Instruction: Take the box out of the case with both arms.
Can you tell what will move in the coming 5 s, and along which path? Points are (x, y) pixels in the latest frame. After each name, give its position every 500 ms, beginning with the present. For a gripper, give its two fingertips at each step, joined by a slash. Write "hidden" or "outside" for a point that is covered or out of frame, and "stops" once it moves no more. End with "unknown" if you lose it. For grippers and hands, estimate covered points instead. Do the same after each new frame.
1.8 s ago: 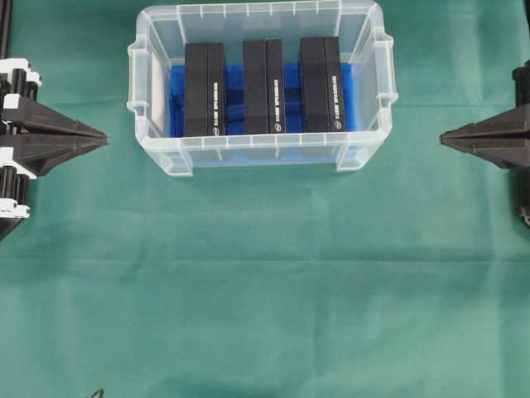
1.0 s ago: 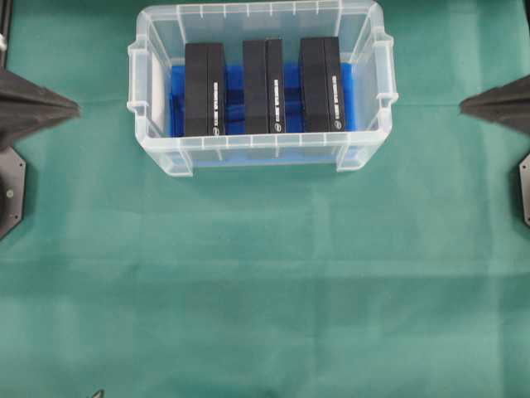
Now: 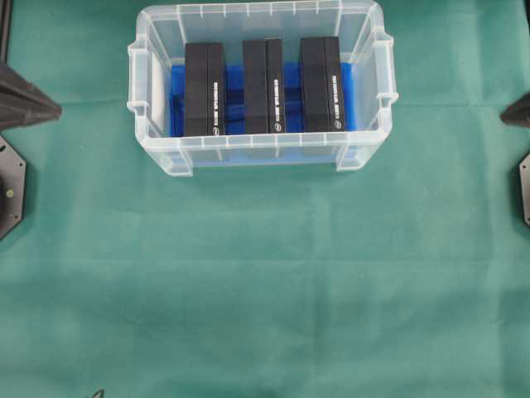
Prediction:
robot's left gripper: (59, 108)/(58, 115) (10, 144)/(10, 150) (7, 144)/(10, 149) outside outside outside (12, 44)/(20, 45) outside/(50, 56) outside/(40, 53) (18, 41)/(90, 43) (91, 24)/(164, 30)
robot's right gripper: (508, 126)/(508, 123) outside outside outside outside (509, 25)/(511, 25) (507, 24)/(511, 23) (475, 24)/outside (472, 22)/outside (437, 19)/(505, 19) (343, 24)/(411, 17)

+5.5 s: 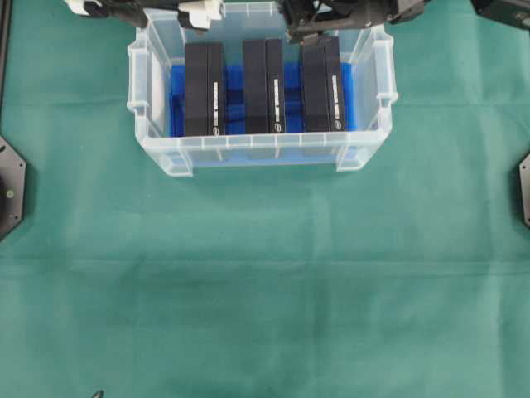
robot's left gripper: (137, 17)/(209, 26) (152, 22)/(224, 33) (164, 22)/(235, 33) (166, 24)/(236, 35) (166, 24)/(236, 35) (166, 25)/(236, 36) (166, 25)/(236, 36) (164, 24)/(235, 35) (163, 29)/(232, 41) (166, 42)/(232, 54) (170, 55)/(232, 64)
robot's right gripper: (293, 33)/(360, 23) (285, 36)/(352, 27) (284, 37)/(351, 28) (283, 39)/(350, 28) (283, 38)/(350, 28) (283, 39)/(349, 29) (284, 38)/(350, 28) (284, 38)/(350, 28) (284, 44)/(350, 33) (292, 58)/(355, 46) (293, 71)/(352, 60)

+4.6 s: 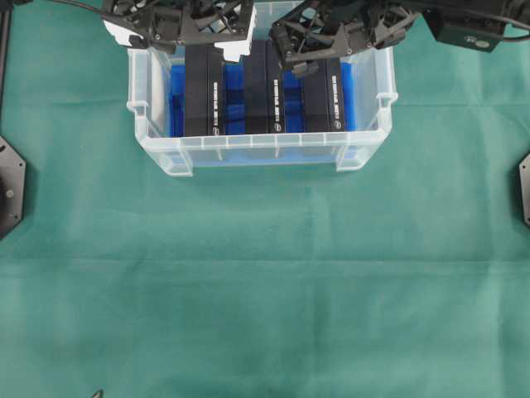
black cardboard box: (205, 95) (205, 95) (205, 95) (205, 95) (205, 95) (205, 95) (204, 95) (203, 95) (203, 87) (188, 61) (172, 44)
black cardboard box: (322, 90) (321, 90) (319, 90) (319, 90) (319, 90) (321, 90) (322, 90) (323, 90) (329, 82) (339, 53) (345, 31)
robot's left gripper: (167, 45)/(232, 57) (170, 59)/(231, 68) (172, 75)/(230, 83) (172, 77)/(229, 84) (172, 77)/(230, 85) (172, 77)/(230, 85) (179, 84)/(220, 91) (179, 85)/(220, 91) (177, 71)/(221, 77) (158, 25)/(209, 31) outside/(181, 1)
robot's right gripper: (293, 61)/(355, 49) (293, 73)/(350, 62) (292, 77)/(348, 66) (297, 79)/(353, 67) (303, 82)/(360, 72) (305, 97)/(360, 87) (312, 99)/(352, 92) (312, 98)/(352, 91) (310, 82)/(352, 75) (316, 17)/(365, 11) outside

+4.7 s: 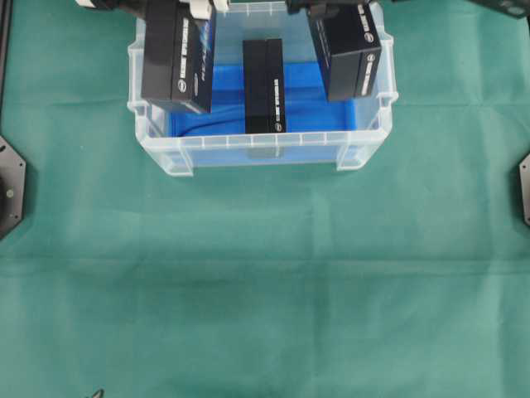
black cardboard box: (179, 48) (168, 41) (157, 34) (156, 34) (156, 35) (157, 37) (167, 94) (164, 210) (155, 272) (153, 277) (153, 276)
black cardboard box: (344, 38) (346, 26) (349, 14) (350, 14) (350, 18) (350, 21) (356, 72) (362, 172) (364, 231) (363, 237) (363, 237)
robot's left gripper: (147, 8)/(201, 15) outside outside outside outside outside (130, 51)/(192, 60) (124, 195)/(188, 205) (110, 245)/(175, 257) stops
robot's right gripper: outside outside outside outside outside outside (330, 45)/(388, 35) (335, 173)/(395, 160) (343, 231)/(404, 220) stops

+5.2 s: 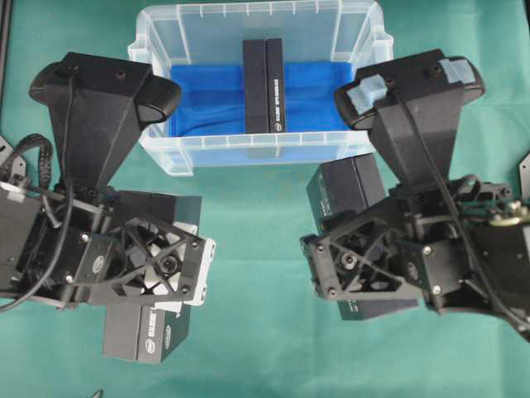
black cardboard box: (152, 276) (166, 279) (178, 283) (181, 287) (184, 291) (187, 292) (191, 292) stops
black cardboard box: (363, 237) (351, 245) (340, 252) (336, 260) (332, 269) (329, 272) stops
robot's left gripper: (109, 247)/(173, 260) (109, 246)/(172, 258) (144, 267)/(198, 275) (147, 275)/(194, 281) (153, 283)/(198, 288) (155, 282)/(199, 288) (150, 287)/(210, 294) (147, 285)/(208, 292) (145, 259)/(213, 276) (137, 237)/(214, 256) (130, 232)/(208, 251)
robot's right gripper: (341, 234)/(402, 223) (340, 232)/(400, 222) (317, 253)/(369, 242) (315, 265)/(360, 260) (314, 271)/(359, 266) (311, 274)/(355, 269) (303, 274)/(363, 268) (303, 274)/(364, 268) (322, 249)/(393, 240) (333, 233)/(412, 220) (333, 231)/(413, 218)

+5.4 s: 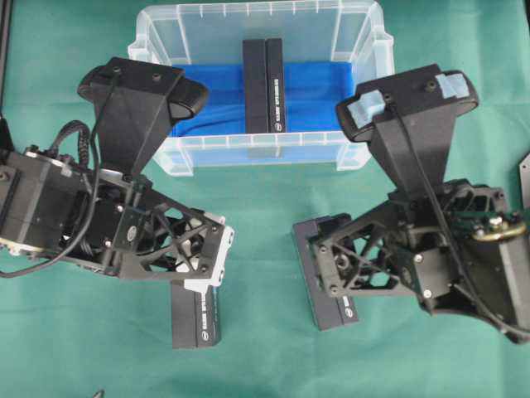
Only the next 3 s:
robot's left gripper: (129, 232)/(207, 251) (61, 226)/(141, 246) outside/(45, 229) outside/(28, 223) outside/(36, 189) outside/(51, 126) outside/(63, 100)
robot's right gripper: (336, 231)/(415, 217) (401, 236)/(484, 219) (475, 215)/outside (485, 217)/outside (490, 179)/outside (485, 106)/outside (482, 73)/outside

